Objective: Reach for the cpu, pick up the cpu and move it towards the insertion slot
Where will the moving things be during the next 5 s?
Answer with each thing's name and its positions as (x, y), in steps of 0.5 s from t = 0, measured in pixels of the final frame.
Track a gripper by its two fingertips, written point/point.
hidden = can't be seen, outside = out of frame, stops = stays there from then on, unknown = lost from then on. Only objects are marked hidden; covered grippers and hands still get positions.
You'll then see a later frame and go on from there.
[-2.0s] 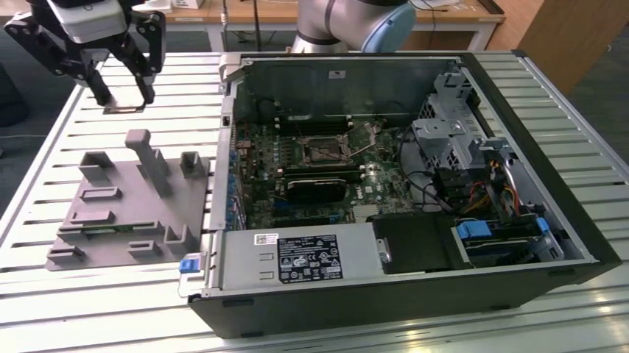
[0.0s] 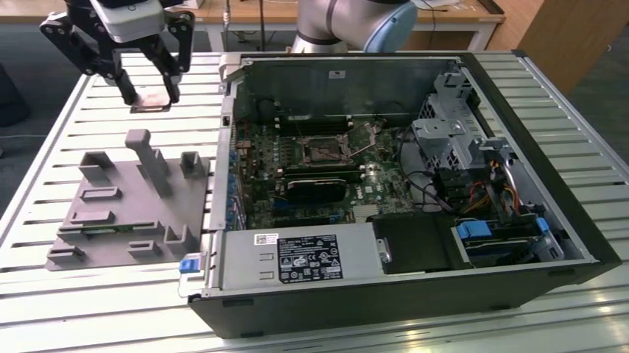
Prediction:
square silver CPU: (150, 100) (157, 99) (163, 99) (169, 98) (177, 98) (185, 98) (195, 97) (204, 97) (212, 96) (220, 96) (226, 96)
gripper: (174, 99)/(136, 100) (180, 99)/(143, 100) (186, 99)/(149, 100) (192, 98)/(154, 100) (199, 98)/(161, 100) (207, 98)/(170, 99) (218, 98)/(181, 99) (226, 97)/(190, 99) (234, 97)/(197, 99) (240, 97)/(204, 98) (247, 97)/(211, 98)

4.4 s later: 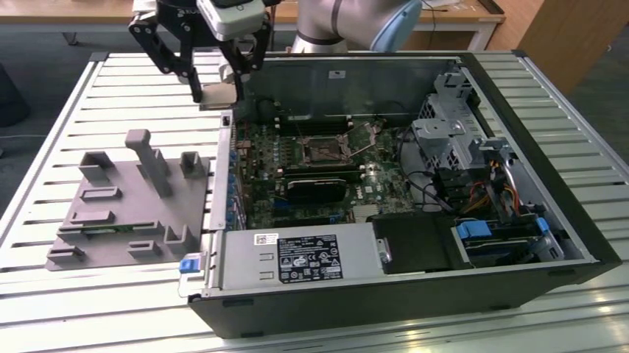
square silver CPU: (218, 96) (225, 96) (232, 96) (238, 96) (244, 96) (250, 95) (257, 95) (263, 95) (270, 95) (276, 94) (282, 93)
gripper: (239, 97)/(203, 98) (245, 97)/(209, 98) (252, 97)/(216, 98) (258, 97)/(222, 98) (264, 96)/(229, 98) (270, 96)/(235, 97) (276, 96)/(241, 97) (282, 96)/(247, 97) (289, 96)/(253, 97) (295, 95)/(260, 97) (300, 95)/(266, 97)

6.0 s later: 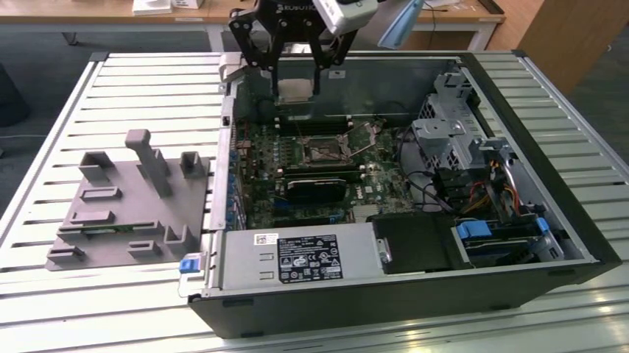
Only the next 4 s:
square silver CPU: (295, 91) (301, 87) (306, 83) (311, 79) (314, 76) (319, 73) (323, 71) (328, 69) (332, 67)
gripper: (313, 91)/(279, 92) (318, 88)/(285, 89) (323, 84)/(289, 86) (326, 80)/(294, 81) (330, 76)/(297, 77) (332, 72)/(300, 73) (336, 68)/(305, 69) (342, 67)/(311, 68) (347, 66)/(316, 67)

